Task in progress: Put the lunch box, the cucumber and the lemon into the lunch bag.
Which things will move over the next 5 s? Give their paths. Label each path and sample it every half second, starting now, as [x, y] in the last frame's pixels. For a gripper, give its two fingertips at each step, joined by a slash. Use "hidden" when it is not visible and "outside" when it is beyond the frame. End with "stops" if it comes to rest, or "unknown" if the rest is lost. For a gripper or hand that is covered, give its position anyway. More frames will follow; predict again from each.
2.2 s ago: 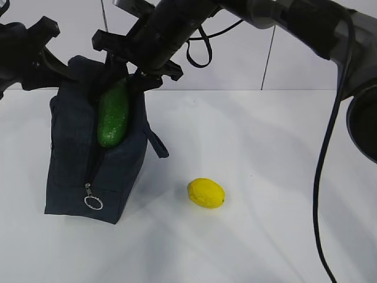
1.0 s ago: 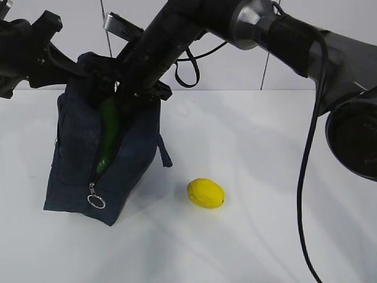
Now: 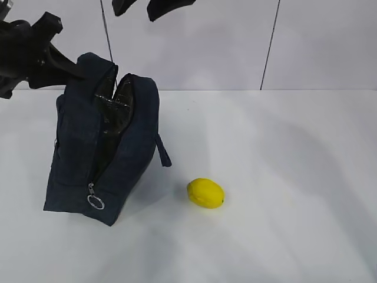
yellow lemon: [206, 193] [206, 193] [206, 193] [206, 193] [206, 193] [206, 193] [206, 193] [211, 183] [220, 168] [206, 121] [147, 82]
robot's right gripper: [120, 8]/[149, 14] [170, 64]/[197, 63] [232, 148]/[256, 137] [231, 190]/[246, 171] [220, 199]/[237, 173] [209, 207]/[225, 179] [198, 210]/[213, 185] [197, 208]/[209, 191] [211, 187]/[222, 168] [203, 129]/[221, 115] [135, 69]/[159, 69]

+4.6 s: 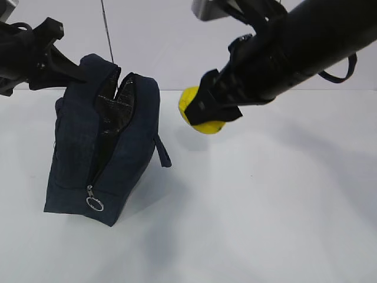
navy lunch bag: [102, 144] [102, 144] [102, 144] [102, 144] [102, 144] [102, 144] [102, 144] [102, 144] [122, 141] [153, 134] [185, 126]
yellow lemon: [202, 110] [134, 77] [121, 105] [122, 132] [121, 133] [121, 133] [121, 133] [123, 133] [138, 129] [161, 122] [191, 116]
robot's left gripper: [85, 78]/[86, 78] [85, 78]/[86, 78] [85, 78]/[86, 78] [85, 78]/[86, 78] [85, 78]/[86, 78] [85, 78]/[86, 78] [85, 78]/[86, 78] [85, 78]/[86, 78] [87, 79]/[88, 79] [128, 80]/[129, 79] [153, 81]/[153, 81]
robot's right gripper: [191, 115]/[211, 103] [124, 75]/[149, 74] [105, 86]/[128, 85] [100, 94]/[133, 88] [149, 89]/[175, 86] [157, 71]/[179, 79] [151, 89]/[167, 95] [147, 95]/[156, 99] [148, 94]/[149, 95] [185, 77]/[186, 77] [210, 65]/[211, 66]

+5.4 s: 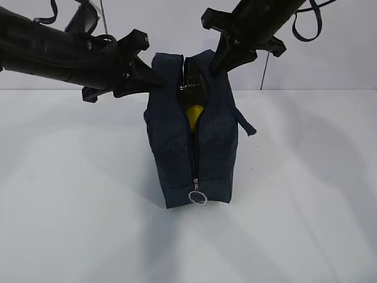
robot's left gripper: [161, 83]/[162, 83] [162, 77]/[162, 77] [155, 81]/[167, 69] [149, 76]/[167, 65] [107, 106]/[128, 100] [54, 121]/[77, 121] [66, 145]/[90, 148] [65, 142]/[89, 145] [59, 128]/[83, 133] [61, 100]/[86, 105] [66, 82]/[91, 86]
robot's right gripper: [213, 71]/[214, 71] [216, 75]/[217, 75] [205, 72]/[229, 78] [211, 49]/[236, 56] [251, 43]/[283, 50] [308, 143]/[340, 137] [325, 200]/[355, 187] [291, 182]/[322, 175] [267, 171]/[295, 164] [244, 197]/[271, 185] [225, 223]/[252, 208]

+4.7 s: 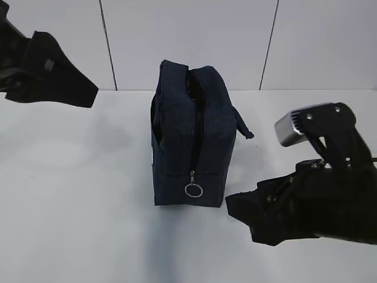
robot's left gripper: [63, 92]/[88, 97] [66, 75]/[91, 79] [66, 79]/[91, 85] stops
robot's right gripper: [230, 206]/[257, 192] [217, 229]/[244, 212] [212, 225]/[236, 203] [193, 213]/[216, 191] [186, 205]/[208, 186] [181, 209]/[203, 190] [178, 218]/[200, 199] [177, 206]/[195, 192] [176, 202]/[194, 189] [178, 204]/[196, 192] [185, 196]/[191, 193]

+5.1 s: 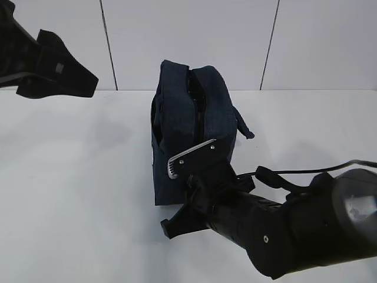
navy lunch bag: [193, 136] [193, 136] [193, 136] [193, 136] [193, 136] [193, 136] [193, 136] [188, 137] [184, 139] stops
robot's left gripper: [64, 79]/[89, 86] [64, 79]/[89, 86] [64, 80]/[89, 87] [64, 80]/[89, 87] [64, 80]/[89, 87] [63, 85]/[87, 92] [64, 85]/[86, 92] [64, 86]/[85, 92] stops
robot's right gripper: [189, 194]/[190, 194] [191, 197]/[192, 196] [195, 189]/[196, 188] [196, 188]/[198, 187] [197, 183]/[198, 183] [197, 183]/[198, 183] [195, 191]/[196, 190] [175, 196]/[176, 196] [171, 209]/[172, 208] [174, 173]/[175, 172] [169, 129]/[169, 128]

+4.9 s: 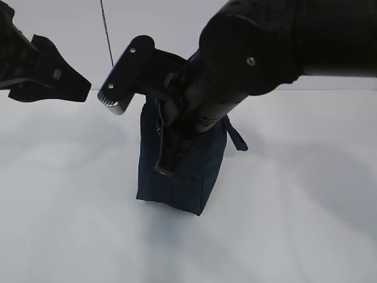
robot's left gripper: [66, 86]/[83, 91] [67, 87]/[82, 91] [67, 87]/[82, 91] [67, 87]/[82, 91] [67, 87]/[82, 91] [67, 87]/[82, 91] [71, 76]/[86, 80] [74, 74]/[90, 78] [86, 92]/[112, 104] [88, 114]/[113, 128] [102, 114]/[126, 125]
robot's right gripper: [170, 134]/[170, 133] [172, 122]/[172, 121] [181, 132]/[181, 131] [167, 124]/[168, 123] [162, 102]/[162, 101] [170, 100]/[171, 99] [167, 106]/[168, 105] stops

